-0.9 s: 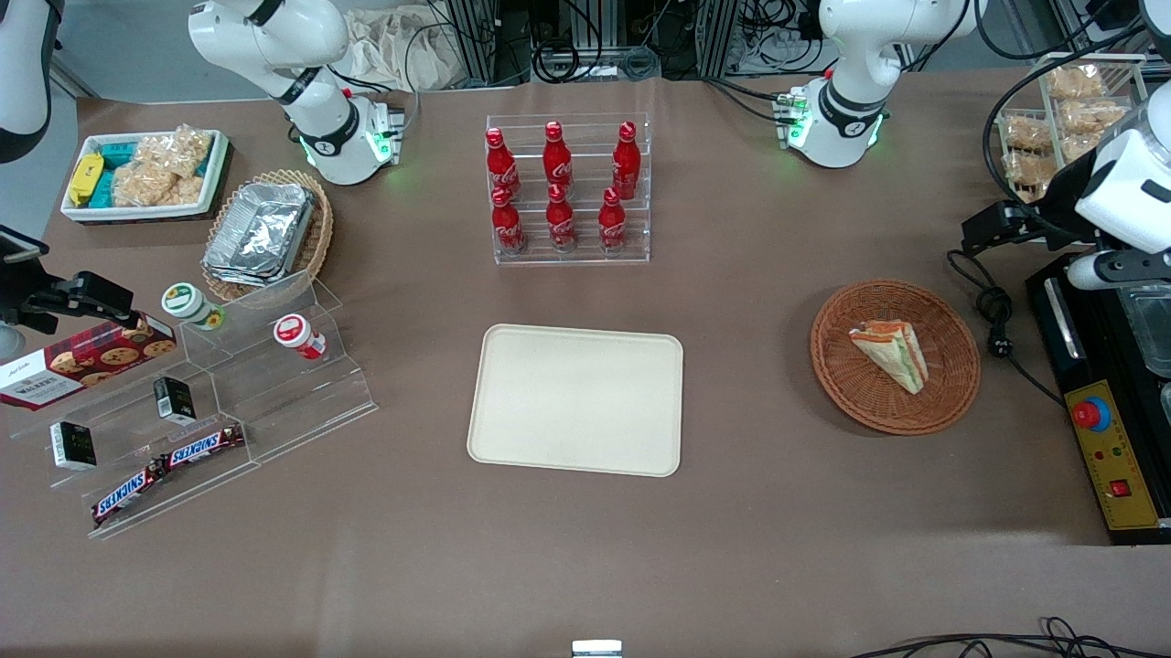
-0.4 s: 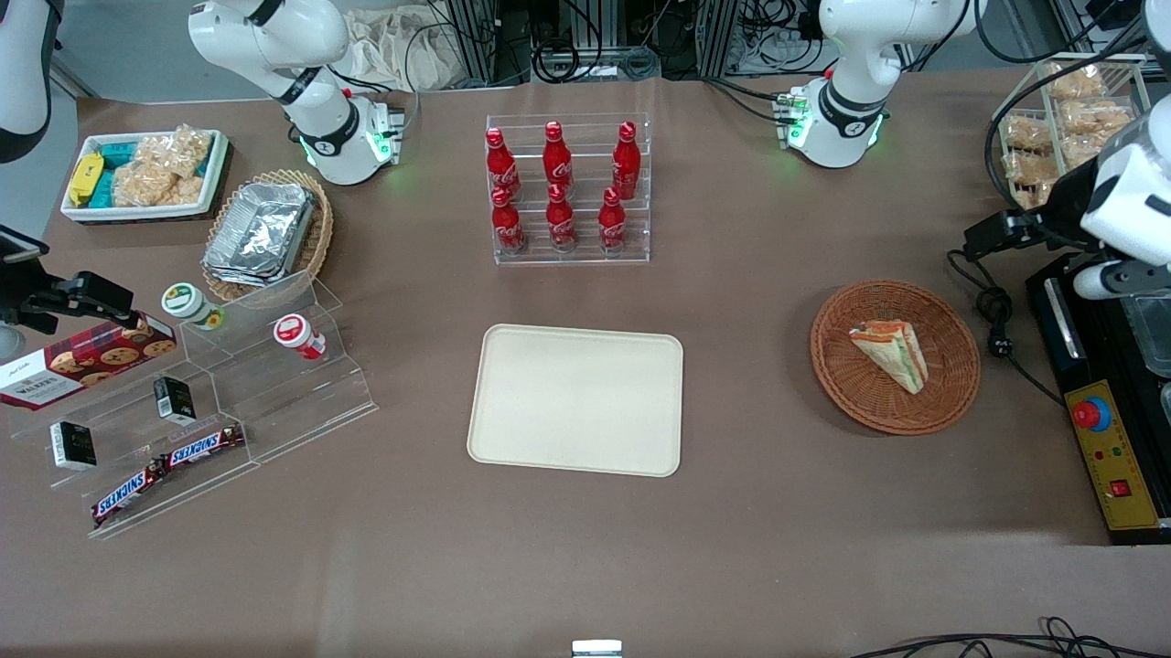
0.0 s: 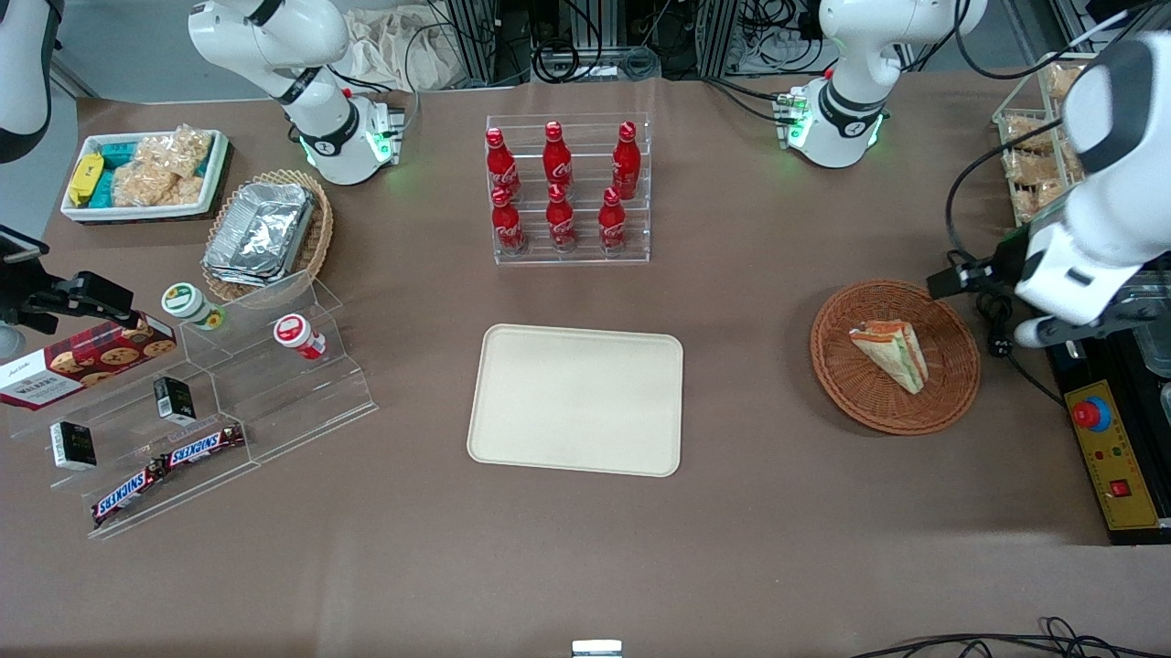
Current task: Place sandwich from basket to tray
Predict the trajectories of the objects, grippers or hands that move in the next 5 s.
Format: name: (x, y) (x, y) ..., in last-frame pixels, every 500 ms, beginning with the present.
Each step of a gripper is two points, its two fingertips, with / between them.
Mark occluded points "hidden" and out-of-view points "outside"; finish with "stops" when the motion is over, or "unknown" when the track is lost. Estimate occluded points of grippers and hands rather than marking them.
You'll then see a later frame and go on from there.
wrapped triangular sandwich: (891, 353) (891, 353) (891, 353) (891, 353) (895, 347) (879, 334) (754, 344) (712, 366) (669, 387) (652, 394) (648, 395)
gripper: (936, 303)/(999, 288) (900, 338)/(950, 321) (885, 358)/(925, 335) (877, 361)/(905, 342) (887, 352)/(901, 342) (872, 328)/(883, 323) (723, 324)/(734, 322) (657, 335)/(669, 335) (654, 371)/(664, 372) (641, 380)/(660, 383) (638, 395)/(691, 396)

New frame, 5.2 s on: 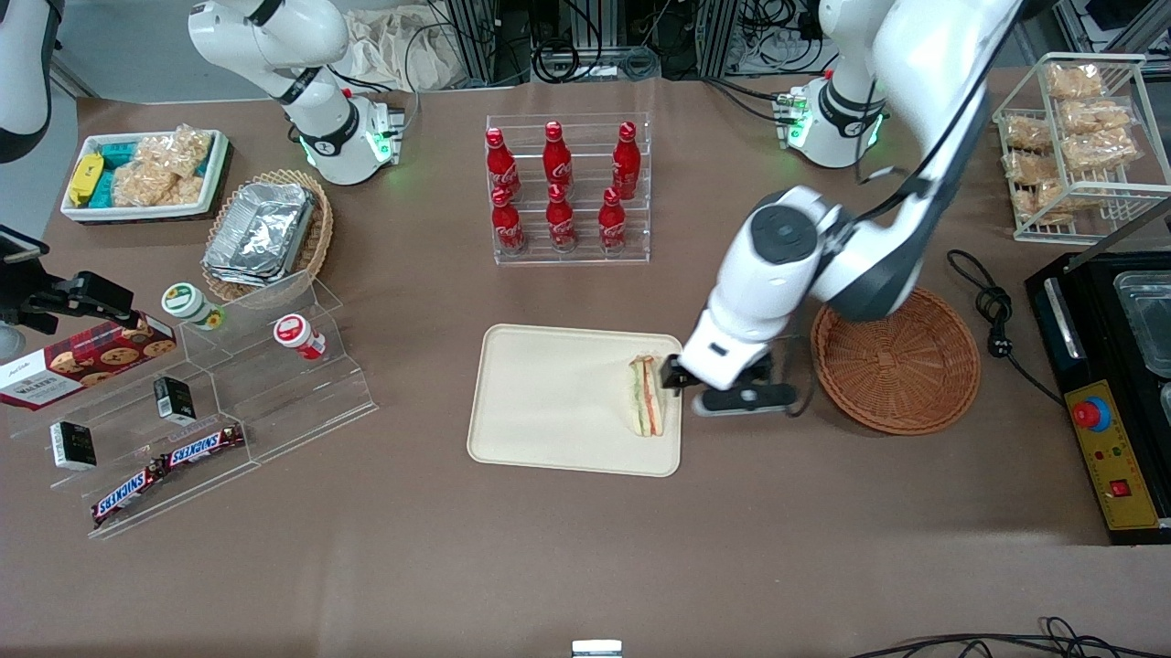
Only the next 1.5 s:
gripper: (674, 401)/(730, 396) (781, 336)/(844, 325) (880, 288)/(946, 273) (921, 258)/(989, 247)

